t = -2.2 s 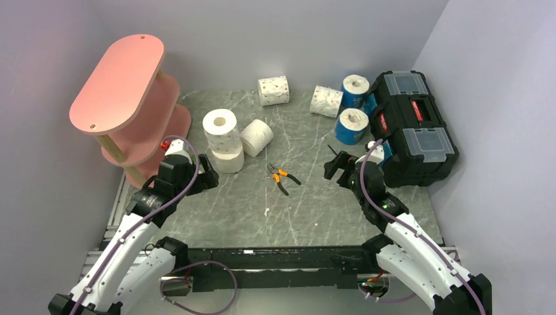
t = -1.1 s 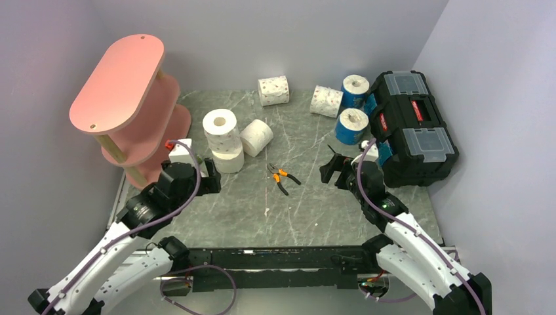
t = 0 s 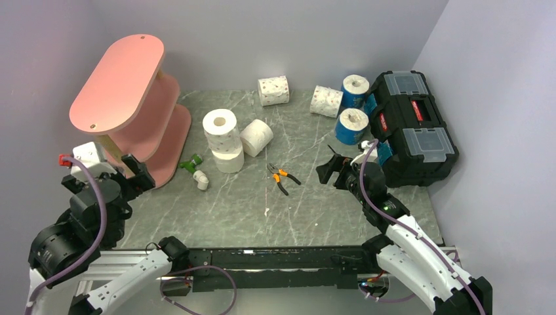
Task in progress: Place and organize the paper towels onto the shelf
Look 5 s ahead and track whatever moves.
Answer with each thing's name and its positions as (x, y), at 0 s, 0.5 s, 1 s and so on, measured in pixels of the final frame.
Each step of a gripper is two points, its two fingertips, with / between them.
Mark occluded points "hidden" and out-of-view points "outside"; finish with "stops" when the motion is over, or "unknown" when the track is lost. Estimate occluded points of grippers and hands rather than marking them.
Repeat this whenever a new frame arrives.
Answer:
robot's left gripper: (108, 175)/(143, 162) (135, 169)/(169, 162) (130, 169)/(161, 159) (117, 176)/(149, 167) (106, 168)/(136, 156) (107, 170)/(134, 158) (104, 166)/(127, 153) (113, 160)/(125, 153) (118, 158)/(123, 156) (133, 158)/(133, 158) (112, 169)/(141, 155)
robot's right gripper: (318, 167)/(340, 171) (316, 166)/(337, 169) (314, 167)/(334, 169) (310, 171)/(329, 172) (310, 173)/(328, 173) (311, 174)/(329, 175) (310, 175)/(328, 176) (310, 176)/(328, 177) stops

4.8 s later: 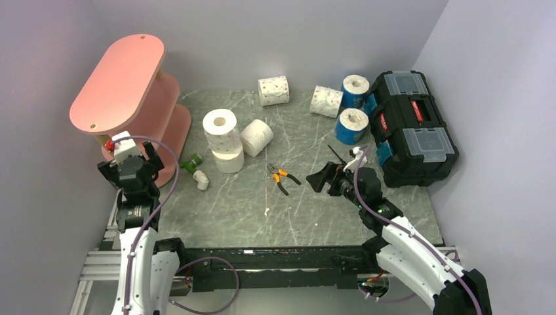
pink three-tier shelf: (134, 111) (134, 111) (134, 111) (134, 111) (133, 113) (132, 117) (132, 118) (131, 118) (133, 118) (139, 120) (144, 122)
robot's left gripper: (117, 167)/(145, 154) (105, 166)/(132, 154) (103, 161)/(123, 152) (111, 156)/(121, 151) (113, 160)/(122, 155) (122, 164)/(130, 160) (112, 169)/(136, 156) (115, 157)/(122, 153) (121, 157)/(130, 152) (148, 155)/(156, 151) (161, 158)/(169, 155)
robot's right gripper: (308, 177)/(326, 178) (306, 178)/(323, 178) (306, 178)/(324, 178) (306, 178)/(324, 178) (305, 178)/(323, 179) (306, 178)/(323, 179) (305, 179)/(322, 179) (306, 178)/(323, 179) (305, 179)/(323, 180) (305, 171)/(323, 172) (303, 165)/(321, 166)

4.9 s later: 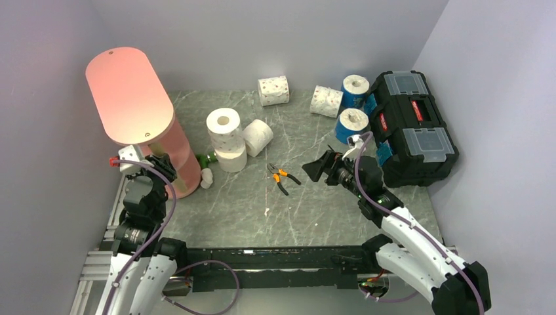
pink three-tier shelf: (144, 122) (146, 123) (147, 124) (147, 125) (148, 125) (149, 127) (155, 134) stops
dotted white paper roll: (225, 130) (226, 130) (227, 130) (227, 130) (227, 130) (229, 129) (237, 124) stops
plain white paper roll: (230, 154) (231, 155) (232, 155) (232, 155) (232, 155) (234, 154) (241, 149) stops
green and white pipe fitting: (205, 170) (209, 166) (212, 164) (212, 164) (213, 164) (215, 164) (226, 160) stops
robot's left gripper: (159, 158)/(167, 155) (195, 169)/(195, 169) (192, 178)/(198, 177) (174, 169)/(192, 167) (180, 152)/(187, 152) (184, 155)/(187, 155) (205, 161)/(208, 162) (225, 171)/(229, 173) (169, 179)/(196, 177) (151, 191)/(178, 186) (142, 196)/(168, 190)
robot's right gripper: (304, 165)/(322, 167) (294, 166)/(313, 165) (279, 173)/(298, 168) (267, 173)/(286, 165) (281, 172)/(301, 164) (284, 172)/(305, 164) (280, 173)/(301, 166) (275, 173)/(296, 164) (242, 170)/(261, 153) (201, 164)/(217, 143) (190, 153)/(195, 146)

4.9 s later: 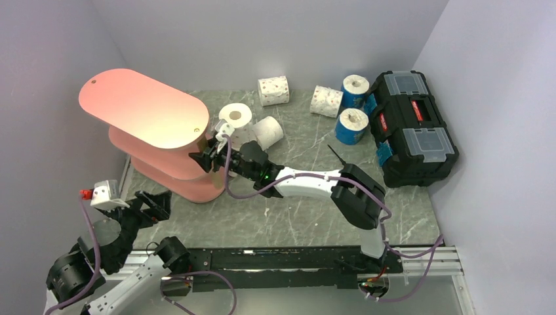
pink three-tier shelf: (156, 135) (166, 142) (182, 153) (195, 157) (200, 153) (194, 148) stops
dotted white paper roll: (237, 124) (237, 124) (238, 123) (238, 121) (236, 114) (234, 109) stops
plain white paper roll: (266, 133) (266, 133) (267, 131) (267, 128) (266, 123) stops
robot's left gripper: (143, 196)/(169, 190) (142, 195)/(169, 189) (154, 190)/(180, 185) (171, 184)/(198, 181) (178, 186)/(205, 181) (176, 183)/(202, 175) (174, 185)/(200, 177) (178, 187)/(205, 184) (199, 186)/(225, 192) (238, 196)/(259, 213) (242, 204)/(263, 220)
robot's right gripper: (188, 155)/(196, 145) (197, 162)/(203, 154) (226, 174)/(231, 166) (252, 168)/(258, 161) (257, 153)/(264, 147) (250, 139)/(257, 134) (249, 152)/(271, 135) (273, 159)/(296, 146) (313, 162)/(338, 166) (330, 157)/(354, 167) (337, 125)/(360, 137)

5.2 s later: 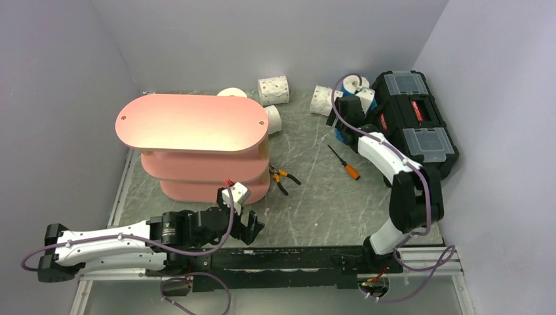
blue-wrapped paper roll: (351, 126) (351, 126) (351, 126) (351, 126) (351, 126) (350, 127) (344, 124) (328, 146) (312, 185) (308, 202) (306, 206)
robot's right gripper: (335, 119)/(357, 127) (330, 116)/(351, 118) (329, 115)/(350, 117) (332, 115)/(354, 118) (335, 117)/(351, 119) (340, 117)/(349, 118) (338, 113)/(348, 114) (309, 135)/(320, 134) (298, 188)/(309, 184) (292, 204)/(302, 199) (286, 208)/(305, 200)

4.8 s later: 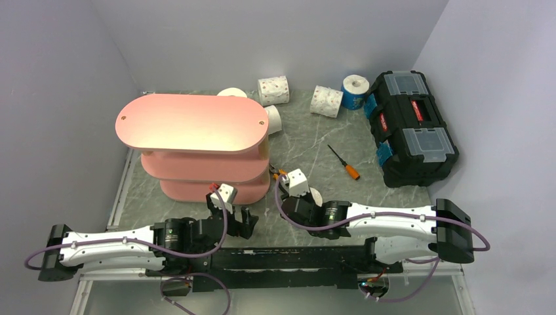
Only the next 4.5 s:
blue-wrapped paper roll: (306, 205) (305, 208) (305, 208) (305, 208) (305, 208) (305, 208) (305, 208) (305, 208) (306, 200) (309, 178)
robot's left gripper: (235, 207)/(257, 216) (234, 207)/(257, 216) (226, 208)/(249, 210) stops
robot's right gripper: (291, 206)/(301, 202) (285, 204)/(310, 195) (317, 171)/(343, 178) (318, 171)/(343, 179) (315, 178)/(340, 185) (308, 190)/(330, 193) (306, 197)/(326, 197) (305, 201)/(322, 200) (309, 202)/(320, 201) (314, 183)/(325, 182)

